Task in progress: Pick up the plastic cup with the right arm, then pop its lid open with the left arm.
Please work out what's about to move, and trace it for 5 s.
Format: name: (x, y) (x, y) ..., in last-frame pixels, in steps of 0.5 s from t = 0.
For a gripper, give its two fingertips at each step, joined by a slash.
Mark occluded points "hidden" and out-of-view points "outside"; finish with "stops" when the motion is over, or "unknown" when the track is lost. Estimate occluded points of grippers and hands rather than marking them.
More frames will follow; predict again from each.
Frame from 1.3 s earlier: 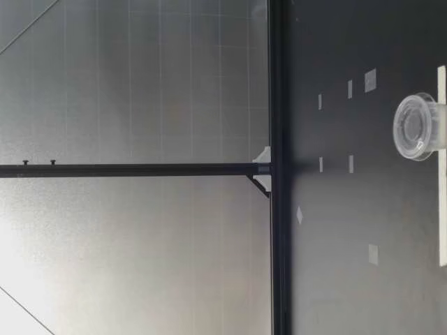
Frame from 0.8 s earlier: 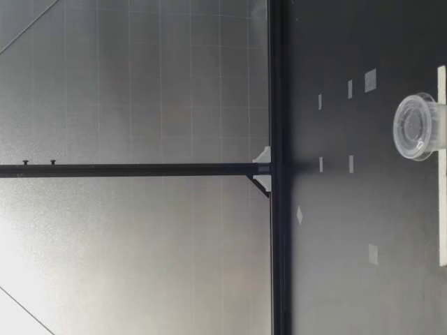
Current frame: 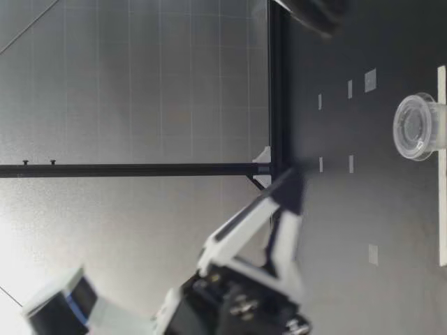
translucent plastic cup: (422, 127) (422, 127) (422, 127) (421, 128) (423, 130) (426, 131) (427, 132) (286, 98) (184, 81) (179, 92) (219, 103)
clear plastic lid: (414, 127) (414, 127) (414, 127) (414, 130) (419, 142) (423, 149) (423, 149) (274, 107) (167, 85) (158, 96) (187, 106)
left gripper: (300, 169)/(294, 167) (344, 159)/(338, 156) (388, 149)/(381, 145) (404, 148)/(397, 145) (415, 152)/(408, 148) (419, 154)/(412, 151) (420, 155)/(413, 151) (301, 177)/(318, 178) (184, 177)/(238, 176) (110, 152)/(201, 146) (92, 144)/(187, 141)
right gripper: (342, 11)/(329, 33) (390, 40)/(375, 56) (437, 70)/(422, 79) (446, 93)/(436, 98) (446, 106)/(431, 109) (446, 118)/(427, 119) (446, 128)/(426, 128) (316, 93)/(303, 107) (219, 78)/(210, 100) (211, 99)/(201, 118) (254, 116)/(240, 132)

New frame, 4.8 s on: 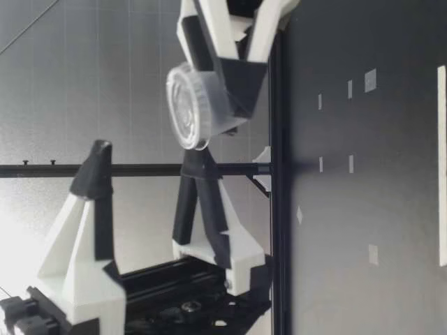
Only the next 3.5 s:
translucent plastic cup: (207, 103) (236, 102) (234, 98) (142, 80) (148, 81) (153, 83) stops
left gripper: (103, 142)/(197, 142) (76, 147)/(171, 139) (86, 160)/(161, 147) (233, 214)/(218, 191) (235, 215)/(219, 192) (237, 215)/(220, 192) stops
right gripper: (242, 117)/(228, 133) (273, 114)/(257, 130) (269, 109)/(258, 126) (166, 94)/(175, 117) (173, 95)/(180, 117) (178, 96)/(185, 118) stops

